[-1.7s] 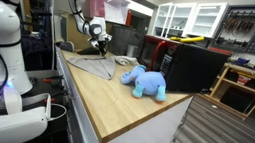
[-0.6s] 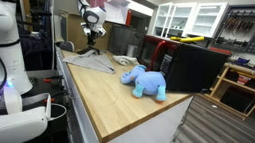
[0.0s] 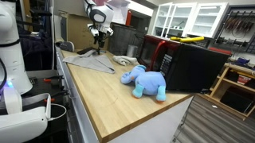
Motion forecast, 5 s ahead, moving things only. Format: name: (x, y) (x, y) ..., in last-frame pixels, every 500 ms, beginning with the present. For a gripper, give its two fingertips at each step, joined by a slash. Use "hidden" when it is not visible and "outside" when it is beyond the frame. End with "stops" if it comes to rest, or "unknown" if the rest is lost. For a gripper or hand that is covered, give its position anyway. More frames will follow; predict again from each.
grey cloth: (92, 62) (92, 62) (92, 62) (93, 62) (96, 64) (100, 67) stops
gripper: (99, 50)/(95, 45) (105, 58)/(101, 54) (108, 60)/(107, 59) (109, 61)/(109, 61) (115, 64)/(115, 64) (120, 67)/(120, 67) (117, 61)/(116, 60) (112, 57)/(109, 53) (105, 54)/(102, 49) (105, 53)/(103, 50) (107, 54)/(107, 53)

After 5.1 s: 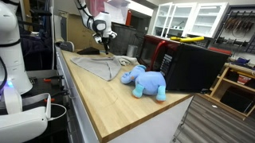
gripper: (107, 54)/(107, 54) (108, 57)/(108, 57) (108, 58)/(108, 58) (108, 58)/(108, 58) (102, 56)/(102, 56) (96, 54)/(96, 54) (103, 47)/(102, 44) (113, 51)/(109, 47) (112, 59)/(106, 56) (115, 62)/(111, 60) (109, 72)/(109, 72)

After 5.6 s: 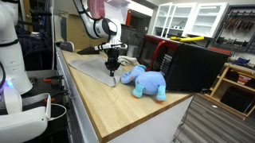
gripper: (112, 76)/(112, 76) (113, 77)/(111, 77) (115, 65)/(108, 63) (117, 63)/(110, 60) (115, 60)/(108, 58) (119, 62)/(113, 61) (121, 65)/(115, 64) (118, 62)/(114, 60) (115, 64)/(111, 63) (113, 66)/(108, 65) (115, 66)/(110, 66)

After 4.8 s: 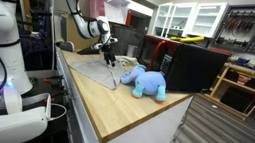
gripper: (114, 66)/(109, 65) (116, 67)/(111, 66) (118, 63)/(112, 63) (115, 66)/(112, 65) (109, 67)/(109, 67) (114, 61)/(113, 61) (118, 56)/(118, 56) (123, 54)/(123, 54) (131, 57)/(131, 57) (141, 46)/(136, 50) (124, 61)/(116, 63)

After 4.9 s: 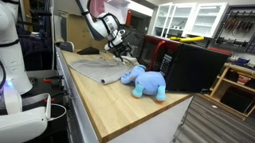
grey cloth: (102, 70) (99, 70) (93, 65) (92, 63) (92, 64) (92, 64) (92, 64) (92, 64) (93, 64) (94, 65) (97, 66)
gripper: (131, 56)/(123, 60) (105, 66)/(101, 66) (95, 61)/(95, 61) (100, 55)/(99, 54) (106, 54)/(103, 53) (112, 52)/(106, 50) (112, 60)/(106, 58) (109, 64)/(105, 62) (111, 61)/(110, 61) (118, 63)/(118, 63) (125, 65)/(124, 65)

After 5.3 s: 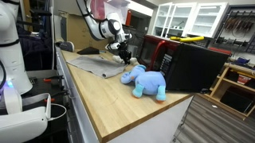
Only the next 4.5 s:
gripper: (129, 64)/(127, 64) (122, 62)/(116, 60) (119, 54)/(112, 52) (110, 66)/(105, 64) (108, 74)/(108, 74) (110, 78)/(110, 78) (112, 80)/(111, 80) (118, 62)/(113, 61) (113, 49)/(105, 45) (109, 49)/(103, 45)

